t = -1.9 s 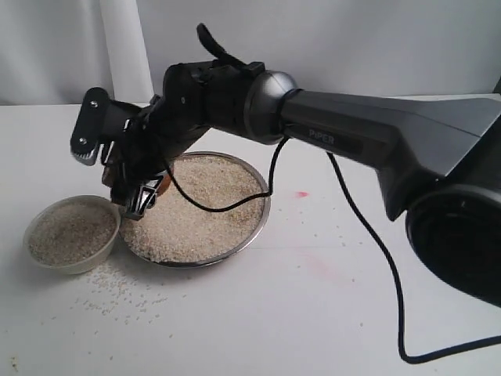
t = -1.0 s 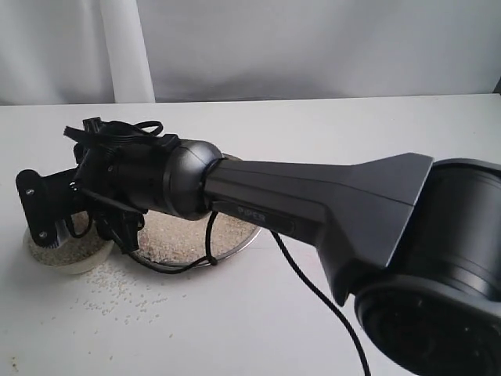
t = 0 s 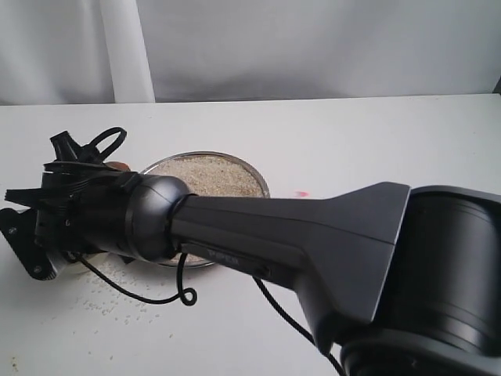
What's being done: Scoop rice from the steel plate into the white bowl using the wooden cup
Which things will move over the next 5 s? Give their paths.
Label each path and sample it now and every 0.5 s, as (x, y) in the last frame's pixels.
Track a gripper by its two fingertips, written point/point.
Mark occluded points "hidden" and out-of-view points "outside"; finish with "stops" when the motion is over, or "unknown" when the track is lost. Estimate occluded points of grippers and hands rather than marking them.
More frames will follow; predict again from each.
wooden cup: (107, 186) (111, 181) (112, 173) (106, 168) (112, 169) (99, 160) (92, 152) (86, 147) (90, 148) hidden hidden
robot's right gripper: (116, 211)/(86, 164) (120, 198)/(86, 153) (117, 191)/(80, 148) (110, 187)/(70, 146) (118, 185)/(78, 148) (103, 174)/(58, 139) (101, 155)/(48, 126) (92, 158)/(41, 126) (86, 163)/(49, 117) outside outside

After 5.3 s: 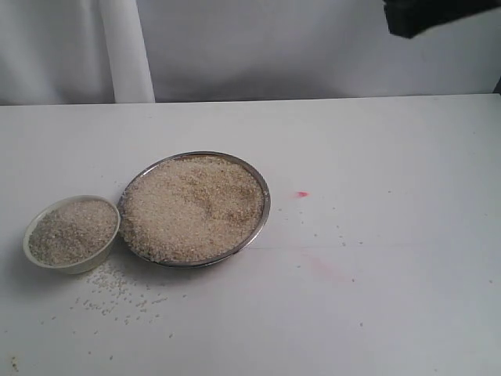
wooden cup: hidden (441, 93) (384, 161) (336, 213) (339, 205) (337, 217) (339, 217) stops
robot's right gripper: outside (382, 89)/(448, 67) (334, 160)/(386, 133) (291, 219)/(329, 190) (311, 206)/(348, 182) (304, 221)/(339, 195) (303, 222)/(338, 195) (302, 225)/(349, 192) (343, 121)/(415, 83) (421, 70)/(436, 62) outside

